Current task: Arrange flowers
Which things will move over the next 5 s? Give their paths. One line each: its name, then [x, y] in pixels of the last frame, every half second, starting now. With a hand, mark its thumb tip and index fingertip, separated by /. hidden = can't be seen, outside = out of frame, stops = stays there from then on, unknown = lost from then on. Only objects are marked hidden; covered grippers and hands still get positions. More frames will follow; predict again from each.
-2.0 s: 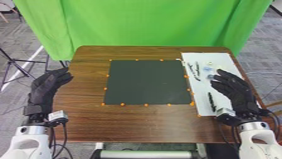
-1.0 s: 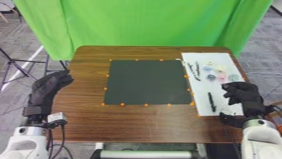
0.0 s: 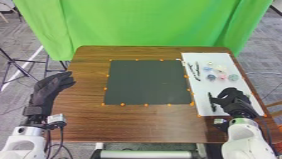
dark green leafy sprig: [212, 102] [212, 102] [211, 102] [210, 102] [204, 101] [203, 101] [202, 98] [191, 93] [166, 88] [150, 90] [134, 93]
left hand: [58, 79]/[76, 82] [58, 79]/[76, 82] [58, 79]/[76, 82] [59, 79]/[76, 82] [59, 79]/[76, 83] [60, 80]/[77, 83] [56, 79]/[72, 83] [46, 76]/[61, 81] [44, 74]/[57, 78] [46, 75]/[58, 79] [48, 76]/[60, 80]
right hand: [211, 100]/[218, 96] [209, 103]/[216, 98] [207, 105]/[215, 101] [206, 107]/[213, 103] [206, 108]/[211, 104] [207, 107]/[211, 103] [205, 104]/[210, 100] [194, 98]/[198, 94] [169, 91]/[172, 88] [153, 94]/[156, 90] [137, 97]/[139, 93]

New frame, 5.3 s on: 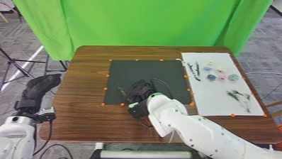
dark green leafy sprig: [124, 94] [123, 96] [121, 97] [120, 95] [120, 94] [120, 93] [120, 93] [120, 94] [120, 95] stops
left hand: [50, 77]/[61, 81] [50, 77]/[61, 81] [50, 78]/[61, 81] [52, 78]/[63, 82] [53, 79]/[64, 83] [54, 79]/[65, 83] [54, 79]/[65, 83] stops
right hand: [127, 98]/[130, 94] [125, 100]/[126, 95] [123, 100]/[124, 95] [122, 98]/[123, 94] [122, 98]/[123, 94] [122, 98]/[123, 94] [121, 98]/[123, 93] [121, 98]/[122, 93] [120, 100]/[121, 93] [118, 103]/[119, 93] [140, 86]/[143, 77]

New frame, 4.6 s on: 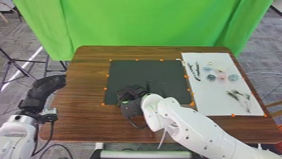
branched sprig with yellow-green buds: [240, 99] hidden hidden hidden [240, 99] [240, 99] [241, 90] [219, 79] [189, 78] [163, 82] [148, 85]
left hand: [56, 79]/[67, 83] [56, 79]/[67, 83] [57, 80]/[67, 84] [59, 81]/[68, 85] [61, 82]/[70, 87] [63, 84]/[71, 89] [63, 84]/[71, 89] [62, 85]/[70, 91] [64, 86]/[71, 93] [66, 88]/[73, 95] [68, 89]/[75, 96]
right hand: [118, 103]/[118, 93] [146, 82]/[149, 73] [174, 61]/[180, 54] [203, 64]/[211, 59] [225, 83]/[234, 78] [237, 99]/[245, 95] [237, 94]/[243, 90] [217, 82]/[222, 79] [188, 81]/[192, 79] [162, 87]/[166, 84] [148, 92]/[150, 87]

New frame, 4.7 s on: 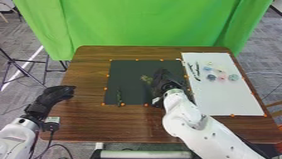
branched sprig with yellow-green buds: [153, 84] [145, 86] [145, 87] [145, 88] [146, 89] [145, 91] stops
left hand: [67, 89]/[74, 95] [69, 90]/[75, 96] [70, 90]/[77, 96] [71, 89]/[77, 96] [71, 89]/[77, 95] [71, 89]/[77, 95] [72, 89]/[77, 96] [74, 90]/[80, 96] [77, 89]/[82, 95] stops
right hand: [152, 90]/[155, 86] [145, 93]/[147, 88] [145, 94]/[147, 89] [145, 94]/[147, 89] [146, 95]/[146, 89] [145, 95]/[143, 87] [154, 74]/[157, 68] [180, 55]/[189, 49] [186, 64]/[196, 59] [189, 68]/[198, 64] [191, 72]/[197, 68]

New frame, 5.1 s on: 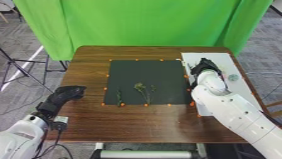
forked dark green sprig: [194, 72] [194, 72] [192, 73] [189, 72] [185, 62] [179, 64] [170, 78] [164, 86] [163, 88] stops
left hand: [78, 89]/[83, 96] [78, 89]/[84, 96] [78, 89]/[84, 96] [78, 90]/[84, 96] [78, 90]/[83, 97] [77, 91]/[83, 98] [76, 92]/[82, 99] [76, 93]/[81, 101] stops
right hand: [191, 73]/[197, 69] [191, 74]/[196, 70] [190, 73]/[194, 70] [190, 70]/[194, 67] [188, 62]/[191, 59] [182, 64]/[185, 60] [173, 79]/[174, 75] [169, 86]/[170, 82] [168, 89]/[169, 83] [169, 90]/[170, 85] [169, 91]/[170, 85]

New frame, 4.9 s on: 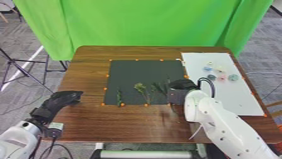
left hand: [74, 94]/[80, 102] [74, 94]/[80, 102] [75, 93]/[81, 101] [76, 93]/[81, 101] [76, 93]/[81, 101] [77, 93]/[82, 100] [77, 93]/[82, 100] [77, 93]/[82, 100] [77, 92]/[83, 99] [79, 92]/[84, 98] [80, 92]/[85, 98]
right hand: [169, 91]/[170, 85] [169, 91]/[168, 83] [174, 90]/[173, 80] [174, 92]/[173, 83] [175, 94]/[173, 85] [176, 95]/[175, 87] [181, 86]/[182, 84] [185, 78]/[189, 82] [191, 75]/[196, 79] [199, 78]/[204, 77] [206, 80]/[211, 74]

